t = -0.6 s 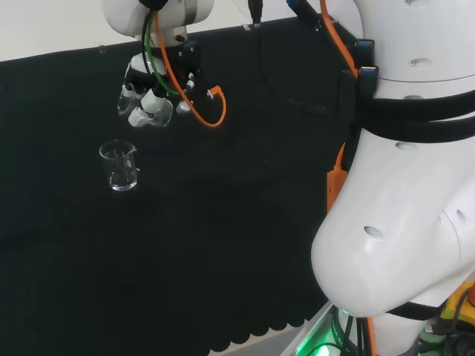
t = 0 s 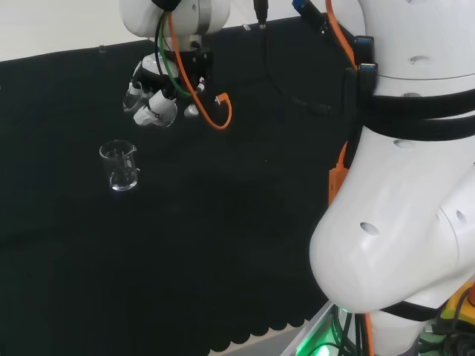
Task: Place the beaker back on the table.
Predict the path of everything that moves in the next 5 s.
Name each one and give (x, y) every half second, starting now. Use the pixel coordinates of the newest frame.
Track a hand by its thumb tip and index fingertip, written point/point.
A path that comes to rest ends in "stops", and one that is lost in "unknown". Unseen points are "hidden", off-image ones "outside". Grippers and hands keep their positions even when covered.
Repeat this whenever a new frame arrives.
clear glass beaker: (150, 106) (153, 111) (156, 116) (160, 122) (160, 127) (158, 129) (159, 132) (160, 135) (161, 136) stops
black and white robot hand: (138, 120)/(134, 90) (142, 124)/(138, 95) (146, 127)/(142, 99) (150, 131)/(145, 103) (151, 134)/(148, 108) (149, 136)/(148, 110) (149, 139)/(148, 112) (149, 143)/(149, 117) (150, 145)/(151, 117) (151, 144)/(153, 118) (158, 145)/(155, 111)

